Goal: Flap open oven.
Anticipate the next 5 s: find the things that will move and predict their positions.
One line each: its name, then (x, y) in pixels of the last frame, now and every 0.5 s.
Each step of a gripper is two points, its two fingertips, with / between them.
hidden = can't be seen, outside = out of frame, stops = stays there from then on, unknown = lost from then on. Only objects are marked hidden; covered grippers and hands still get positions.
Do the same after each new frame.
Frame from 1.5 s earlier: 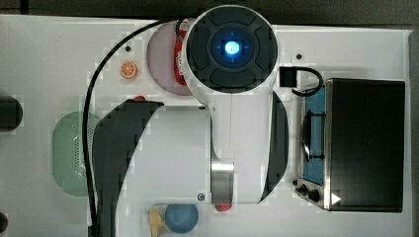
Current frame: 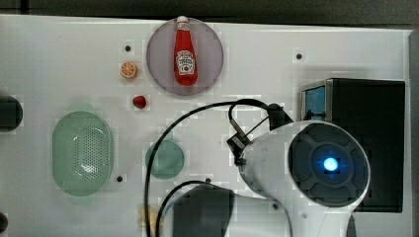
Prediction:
blue oven door with black handle: (314, 136) (314, 136) (314, 136) (314, 136) (314, 136) (313, 136) (311, 136) (297, 135) (282, 134) (278, 133) (278, 133)
gripper: (252, 171)/(244, 160) (296, 155)/(285, 148) (319, 136)/(308, 134) (332, 145)/(321, 143) (330, 140)/(319, 139) (322, 135)/(311, 134) (309, 133)/(299, 133) (287, 132)/(277, 133) (266, 137)/(257, 137) (256, 140)/(247, 141) (251, 139)/(244, 138)

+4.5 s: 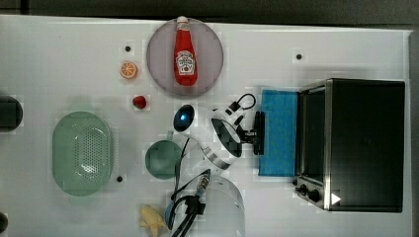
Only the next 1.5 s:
gripper: (256, 140)/(248, 141) (252, 139)/(244, 138) (233, 119)/(225, 114) (237, 100)/(227, 92)

